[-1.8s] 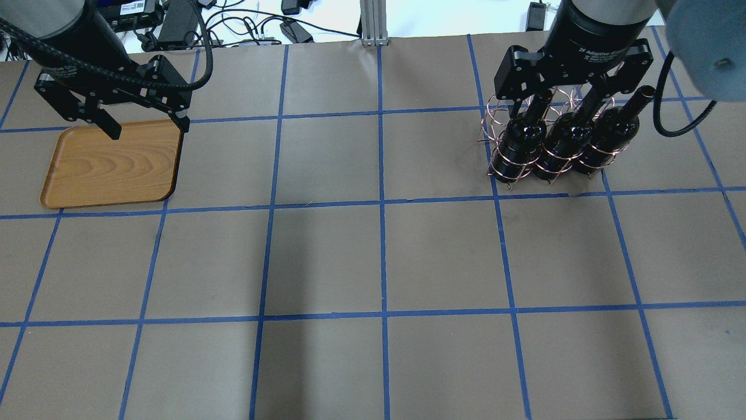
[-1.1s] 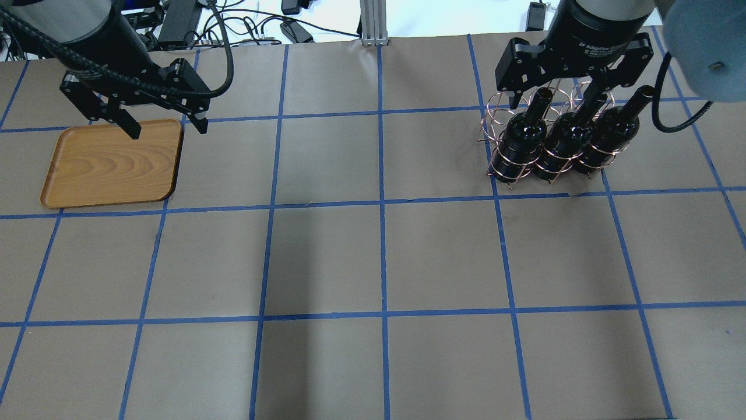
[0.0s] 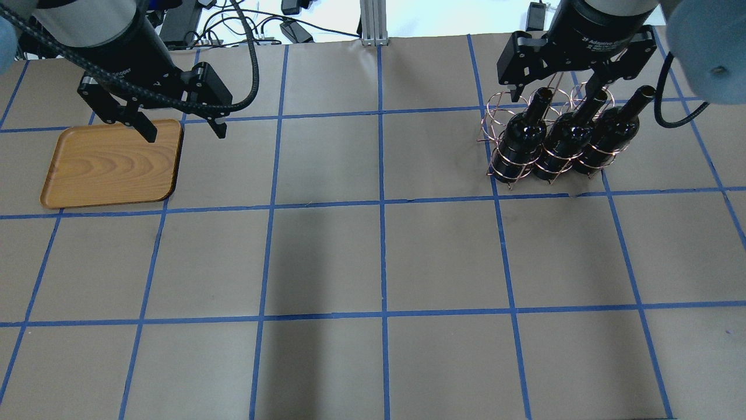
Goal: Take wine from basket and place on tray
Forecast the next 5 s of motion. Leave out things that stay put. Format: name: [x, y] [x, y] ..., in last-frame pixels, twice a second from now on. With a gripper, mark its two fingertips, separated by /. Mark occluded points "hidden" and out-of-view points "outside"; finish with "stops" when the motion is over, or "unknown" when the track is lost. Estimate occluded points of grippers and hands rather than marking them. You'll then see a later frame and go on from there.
robot's right gripper: [516, 94]/[584, 92] [528, 77]/[595, 74] [568, 68]/[630, 62] [576, 86]/[633, 80] [570, 107]/[624, 103] [565, 116]/[614, 112] [567, 117]/[606, 114] [566, 118]/[601, 115] [567, 119]/[596, 117] [570, 115]/[595, 114] [573, 114]/[594, 113]

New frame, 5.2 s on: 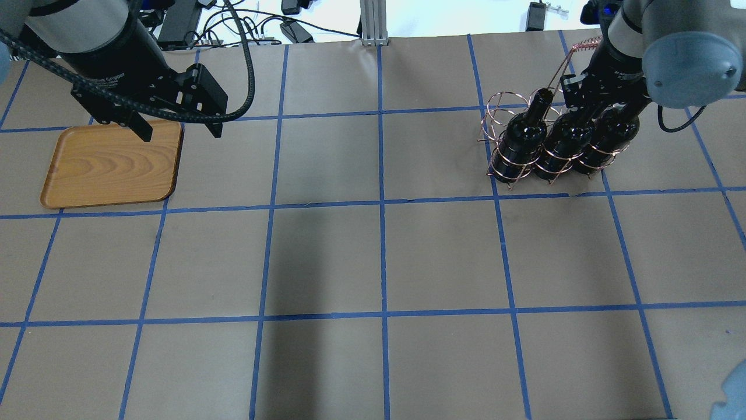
dark wine bottle: [568, 139] [570, 133] [578, 122] [585, 124] [590, 126] [552, 140] [478, 154] [429, 174] [383, 194] [337, 214] [329, 218]
robot's left gripper: [152, 136]/[217, 132] [153, 136]/[217, 132] [152, 136]/[217, 132] [151, 137]/[216, 133] [147, 137]/[212, 132] [145, 137]/[210, 132] [144, 136]/[209, 132] [126, 135]/[192, 130] stops
robot's right gripper: [573, 114]/[593, 113] [576, 105]/[594, 104] [588, 81]/[607, 80] [600, 83]/[621, 82] [604, 91]/[626, 90] [566, 103]/[588, 102] [481, 120]/[502, 119] [391, 147]/[410, 147] [335, 179]/[354, 178] [320, 194]/[338, 193] [312, 180]/[345, 180]

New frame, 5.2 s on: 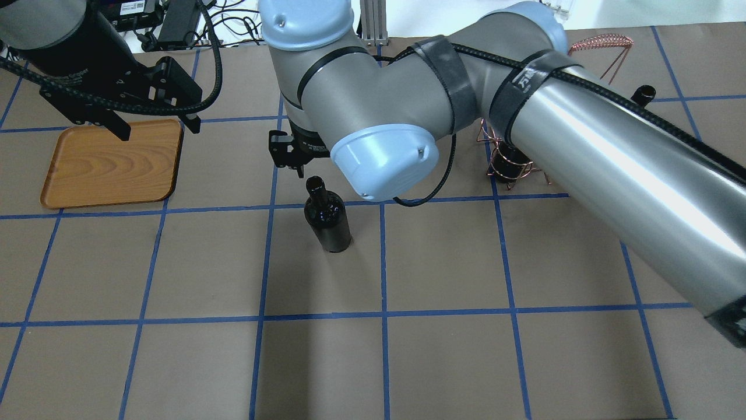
dark wine bottle: [329, 218] [329, 218] [329, 218] [329, 218] [329, 218] [329, 218] [329, 218] [329, 218] [329, 218] [331, 217] [323, 201]
robot's left gripper: [131, 135]/[195, 128] [149, 143]/[212, 132] [224, 168]/[285, 157] [280, 181]/[336, 173] [290, 182]/[344, 174] [289, 192]/[341, 185] [290, 193]/[339, 186] [292, 199]/[337, 192] [298, 196]/[335, 190] [312, 195]/[330, 192] [308, 179]/[325, 175]
robot's right gripper: [310, 168]/[353, 168] [372, 117]/[431, 116] [472, 77]/[532, 78] [506, 101]/[567, 93] [509, 114]/[571, 106] stops

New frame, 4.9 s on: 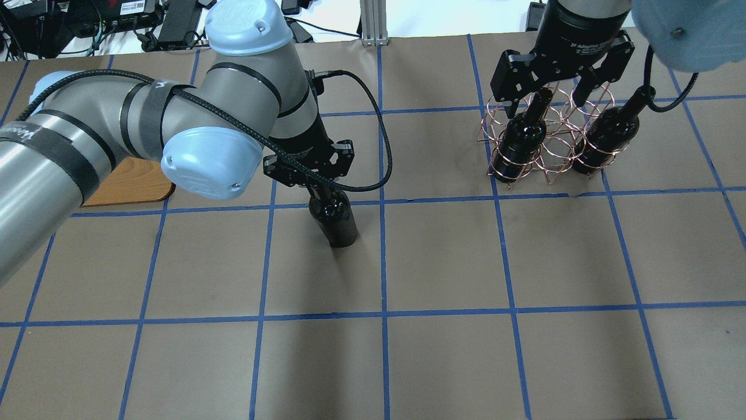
dark wine bottle: [333, 213] [287, 168] [204, 149] [155, 151] [112, 152] stops
robot's left gripper: [313, 189]/[330, 186] [267, 143]/[285, 140] [166, 118]/[184, 113] [84, 117]/[101, 114] [67, 121]/[82, 118] [66, 122]/[81, 119] [65, 122]/[84, 119] [53, 116]/[83, 111] [86, 98]/[121, 92] [155, 106]/[194, 101] [200, 133]/[243, 130]

